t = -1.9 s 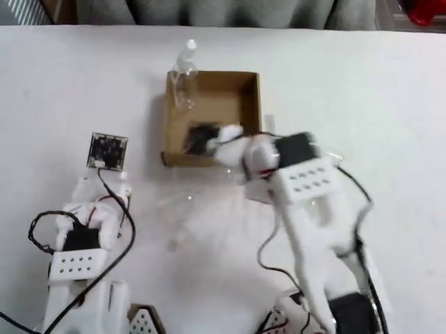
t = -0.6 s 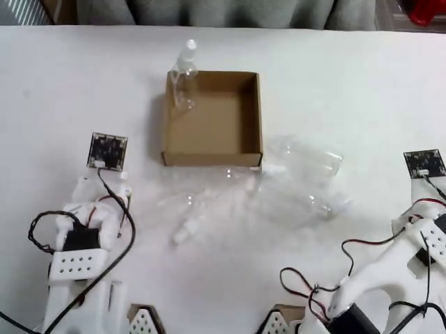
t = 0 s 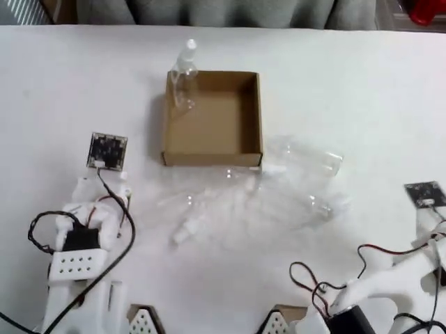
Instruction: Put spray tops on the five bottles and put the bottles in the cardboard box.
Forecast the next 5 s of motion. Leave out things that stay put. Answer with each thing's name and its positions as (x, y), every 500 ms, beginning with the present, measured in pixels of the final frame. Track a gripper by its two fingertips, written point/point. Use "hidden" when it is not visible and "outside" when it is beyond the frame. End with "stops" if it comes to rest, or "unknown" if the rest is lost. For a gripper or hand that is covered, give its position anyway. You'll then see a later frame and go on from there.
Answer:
left gripper: (105, 188)/(114, 189) (105, 188)/(116, 189) (105, 188)/(116, 189) (110, 188)/(122, 192) (133, 187)/(149, 202) (155, 186)/(177, 212) (169, 188)/(182, 220) (178, 192)/(188, 226) (177, 183)/(187, 214) (176, 182)/(187, 213) (178, 170)/(190, 200)
right gripper: (423, 246)/(430, 253) (378, 243)/(407, 263) (344, 231)/(379, 249) (339, 229)/(375, 241) stops

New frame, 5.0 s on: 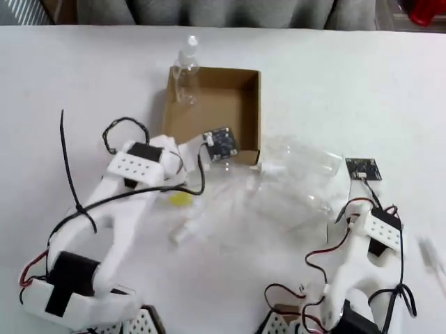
clear plastic bottle: (168, 209) (168, 209) (167, 211) (165, 211) (164, 212) (164, 211) (165, 207) (169, 202) (176, 196) stops
clear plastic bottle: (206, 174) (206, 174) (206, 185) (206, 186) (206, 187) (206, 187) (206, 185) (207, 183) (209, 177) stops
left gripper: (178, 170)/(190, 200) (178, 170)/(190, 200) (175, 181)/(187, 214) (174, 185)/(184, 219) (172, 190)/(182, 225) (171, 192)/(180, 225) (169, 189)/(179, 219) (162, 189)/(185, 213) (164, 188)/(186, 207) stops
right gripper: (337, 228)/(373, 240) (337, 228)/(373, 240) (337, 228)/(373, 240) (337, 228)/(373, 240) (337, 228)/(373, 240) (337, 228)/(373, 240) (337, 228)/(373, 240) (335, 229)/(371, 241) (377, 236)/(405, 254) (425, 248)/(443, 271) outside

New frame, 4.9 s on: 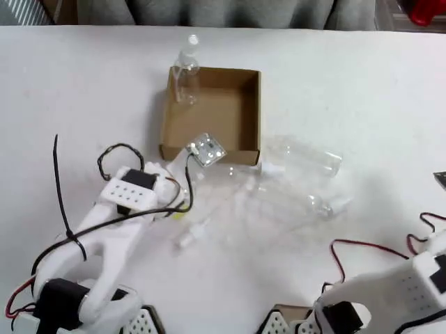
clear plastic bottle: (176, 196) (174, 194) (169, 179) (165, 169) (163, 167) stops
white spray top: hidden hidden hidden hidden hidden (191, 80) (189, 80) (188, 79) (186, 79) (180, 92) (168, 101)
clear plastic bottle: (209, 177) (209, 179) (208, 188) (208, 193) stops
white spray top: (195, 233) (195, 233) (202, 241) (207, 246) stops
left gripper: (164, 188)/(186, 207) (162, 185)/(186, 205) (155, 170)/(185, 185) (149, 158)/(185, 169) (147, 152)/(186, 163) (146, 147)/(187, 158) stops
right gripper: outside outside (415, 185)/(437, 195) (363, 161)/(388, 167) (275, 121)/(307, 121) (188, 82)/(226, 75) (169, 73)/(207, 67) (168, 73)/(204, 67) (167, 72)/(201, 68) (164, 86)/(193, 81) (154, 98)/(176, 92)

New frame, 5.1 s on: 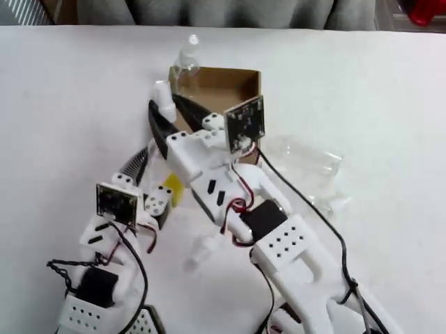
clear plastic bottle: (160, 167) (160, 167) (161, 167) (161, 167) (158, 166) (156, 166) (151, 161) (146, 152) (140, 138) (145, 143) (149, 150)
white spray top: (165, 103) (168, 111) (171, 118) (172, 124) (166, 122) (161, 120) (146, 116) (135, 110) (126, 95) (128, 101) (130, 108)
left gripper: (148, 146)/(190, 156) (148, 146)/(190, 155) (148, 146)/(190, 154) (148, 146)/(190, 153) (145, 146)/(187, 152) (142, 146)/(184, 151) (137, 144)/(176, 146) (132, 139)/(169, 140) (128, 129)/(162, 125) (131, 133)/(166, 131) (134, 138)/(170, 138)
right gripper: (151, 100)/(173, 94) (172, 92)/(188, 87) (193, 83)/(203, 81) (208, 79)/(215, 78) (205, 96)/(212, 95) (202, 113)/(209, 111) (206, 145)/(212, 143) (191, 179)/(197, 175) (156, 210)/(163, 205) (145, 218)/(154, 207) (136, 224)/(147, 209)

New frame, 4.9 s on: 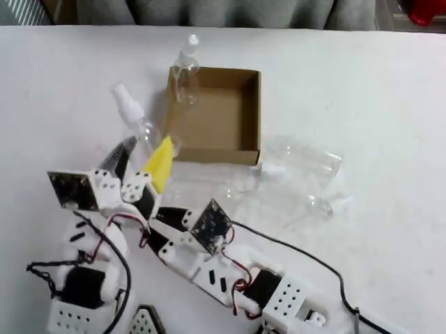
clear plastic bottle: (149, 148) (149, 155) (152, 159) (159, 168) (159, 168) (160, 168) (160, 169) (161, 168) (163, 164) (167, 145) (174, 120)
white spray top: (129, 106) (134, 114) (139, 117) (150, 124) (142, 130) (137, 136) (138, 137) (133, 145) (127, 147) (134, 127) (147, 98)
left gripper: (135, 136)/(169, 136) (134, 142)/(170, 144) (138, 145)/(174, 147) (147, 154)/(183, 158) (144, 155)/(182, 158) (142, 155)/(181, 158) (143, 156)/(182, 158) (138, 159)/(181, 159) (132, 158)/(178, 155) (137, 139)/(182, 136) (150, 112)/(191, 111)
right gripper: (136, 224)/(147, 209) (138, 222)/(150, 207) (148, 214)/(160, 202) (149, 213)/(161, 201) (156, 208)/(167, 197) (161, 206)/(171, 196) (158, 210)/(168, 201) (163, 208)/(171, 199) (172, 202)/(178, 197) (205, 202)/(211, 199) (254, 205)/(261, 202)

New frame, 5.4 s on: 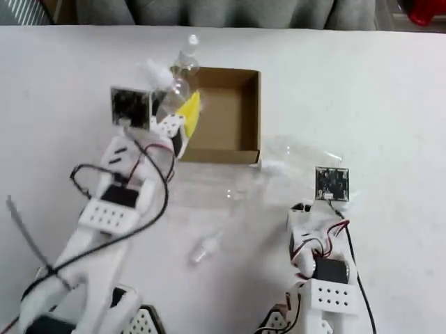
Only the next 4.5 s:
white spray top: (158, 75) (163, 68) (167, 65) (171, 68) (174, 70) (176, 72) (180, 72) stops
left gripper: (160, 90)/(198, 90) (163, 86)/(197, 87) (166, 85)/(196, 87) (167, 87)/(197, 89) (170, 89)/(199, 91) (171, 91)/(202, 94) (171, 91)/(206, 95) (172, 92)/(214, 100) (170, 94)/(218, 104) (167, 97)/(217, 107)

